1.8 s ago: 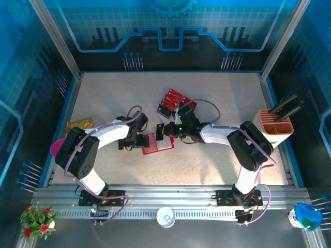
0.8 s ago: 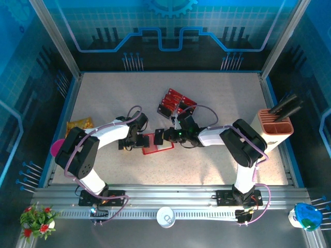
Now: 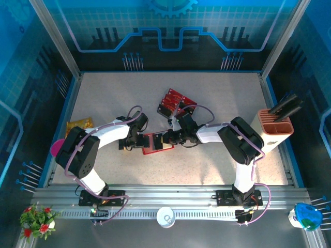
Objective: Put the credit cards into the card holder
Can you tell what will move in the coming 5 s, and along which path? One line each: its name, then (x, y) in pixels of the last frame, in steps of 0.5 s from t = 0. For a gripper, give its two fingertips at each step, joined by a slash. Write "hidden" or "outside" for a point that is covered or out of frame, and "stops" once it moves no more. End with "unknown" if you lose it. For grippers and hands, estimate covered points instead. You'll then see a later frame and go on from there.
black credit card: (158, 142) (157, 142) (155, 142) (155, 142) (154, 143) (152, 143) (150, 143) (149, 144) (148, 144) stops
robot's left gripper: (126, 147)/(144, 146) (127, 147)/(144, 146) (129, 145)/(146, 143) (127, 142)/(145, 139) (124, 148)/(142, 145) (124, 148)/(141, 145) (124, 148)/(141, 144) (122, 146)/(139, 141) stops
robot's right gripper: (162, 141)/(162, 141) (162, 141)/(162, 141) (158, 141)/(161, 141) (162, 138)/(163, 139) (159, 139)/(159, 139) (156, 142)/(156, 142) (153, 143)/(153, 143) (154, 139)/(154, 139) (154, 141)/(154, 141) (151, 141)/(151, 141) (150, 140)/(151, 139)

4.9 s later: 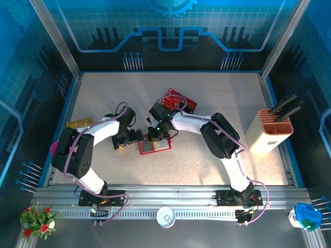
robot's left gripper: (122, 146)/(139, 141) (125, 133)/(142, 127) (129, 128)/(145, 122) (134, 126)/(150, 120) (143, 130)/(160, 126) (141, 140)/(159, 138) (143, 142)/(160, 141) (141, 146)/(158, 145) stops
robot's right gripper: (150, 141)/(150, 141) (158, 125)/(165, 125) (168, 134)/(172, 133) (178, 141)/(179, 141) (176, 133)/(181, 133) (168, 140)/(169, 140) (169, 141)/(169, 141) (166, 140)/(166, 140) (166, 140)/(166, 140) (165, 140)/(165, 140) (165, 137)/(169, 138)

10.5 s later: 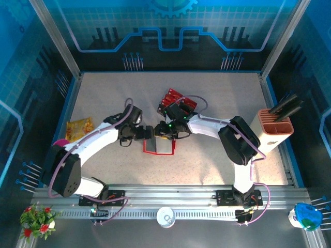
red card holder with clear sleeves: (159, 144) (158, 144) (158, 144) (158, 144) (159, 143) (162, 143) (167, 142) stops
robot's left gripper: (133, 137)/(150, 135) (126, 132)/(143, 127) (127, 132)/(143, 126) (130, 132)/(146, 127) (133, 131)/(149, 126) (137, 132)/(153, 128) stops
robot's right gripper: (155, 135)/(161, 137) (144, 138)/(151, 140) (144, 137)/(150, 139) (161, 128)/(168, 131) (173, 139)/(178, 140) (183, 139)/(183, 139) (182, 118)/(189, 119) (177, 102)/(183, 101) (181, 109)/(185, 107) (182, 112)/(186, 109) (181, 114)/(184, 112)

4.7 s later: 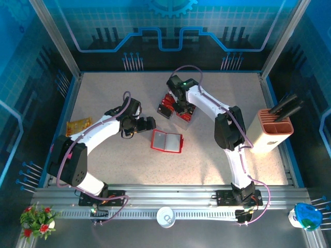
red credit card: (184, 115) (183, 115) (180, 115) (177, 120) (173, 132) (171, 134) (170, 135) (168, 135) (167, 139) (167, 142) (162, 142)
robot's left gripper: (137, 131)/(153, 127) (137, 131)/(153, 127) (137, 132)/(153, 128) (141, 133)/(158, 133) (140, 137)/(157, 139) (138, 138)/(155, 141) (135, 140)/(152, 144) stops
robot's right gripper: (182, 113)/(186, 111) (182, 113)/(183, 113) (180, 113)/(180, 112) (177, 116)/(178, 115) (177, 133)/(177, 133) (173, 132)/(173, 132) (173, 132)/(173, 132) (173, 134)/(173, 134) (172, 137)/(172, 137) (171, 141)/(171, 141) (169, 142)/(169, 142)

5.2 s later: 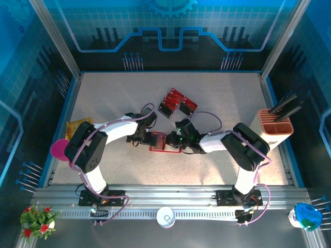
robot's left gripper: (135, 141)/(152, 144) (134, 138)/(151, 139) (132, 138)/(149, 138) (132, 141)/(149, 141) (131, 141)/(149, 141) (134, 130)/(152, 129) (144, 132)/(162, 132) (147, 138)/(164, 139) (148, 143)/(165, 145) stops
robot's right gripper: (166, 141)/(166, 141) (165, 141)/(169, 143) (164, 139)/(165, 139) (163, 142)/(164, 142) (161, 142)/(162, 142) (171, 133)/(173, 133) (174, 138)/(176, 138) (171, 138)/(171, 138) (169, 138)/(170, 138) (170, 137)/(173, 138) (170, 135)/(176, 137)

